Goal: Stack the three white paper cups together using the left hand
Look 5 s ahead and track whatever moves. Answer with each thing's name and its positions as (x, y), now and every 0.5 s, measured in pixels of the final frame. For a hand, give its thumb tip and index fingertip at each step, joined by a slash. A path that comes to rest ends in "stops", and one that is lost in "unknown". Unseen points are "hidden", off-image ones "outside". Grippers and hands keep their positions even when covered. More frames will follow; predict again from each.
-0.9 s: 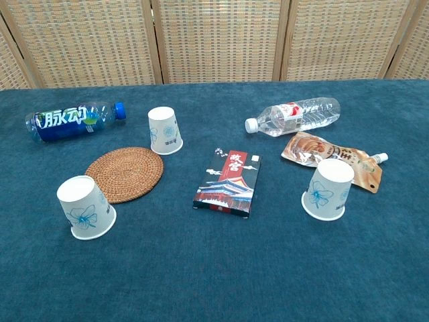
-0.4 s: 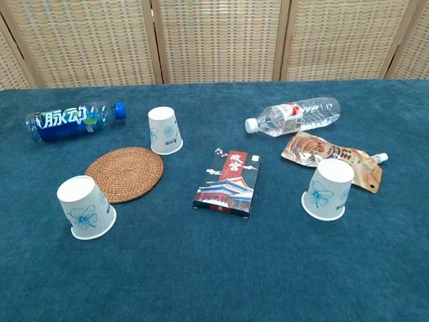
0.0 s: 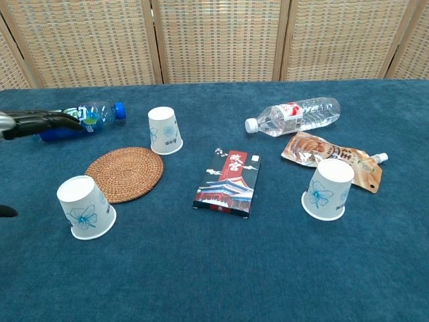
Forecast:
white paper cup with blue flowers: (86, 207) (86, 207) (84, 201) (118, 105) (149, 86) (156, 96) (164, 127) stops
white paper cup with blue flowers: (328, 190) (328, 190) (328, 190) (328, 190) (328, 190) (328, 190) (328, 190) (328, 190) (328, 190) (328, 190) (325, 162)
five-fingered robot hand: (16, 213)/(82, 128) (58, 216)/(103, 172) (66, 209)/(90, 176) (103, 109)/(119, 77) (138, 87)/(148, 61) (147, 96)/(157, 73) (158, 102)/(189, 49) (191, 112)/(245, 48) (261, 158)/(332, 105) (297, 188)/(366, 146) (307, 164)/(351, 132)

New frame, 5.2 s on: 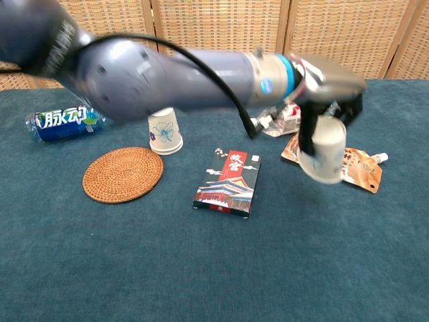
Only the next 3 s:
white paper cup with blue flowers: (323, 150) (225, 52) (143, 63) (147, 80) (157, 91) (161, 114) (163, 121)
five-fingered robot hand: (311, 154)/(344, 125) (216, 58)/(233, 24) (135, 67)/(146, 38) (140, 84)/(150, 56) (149, 91)/(162, 61) (144, 92)/(170, 52) (106, 72)/(132, 16)

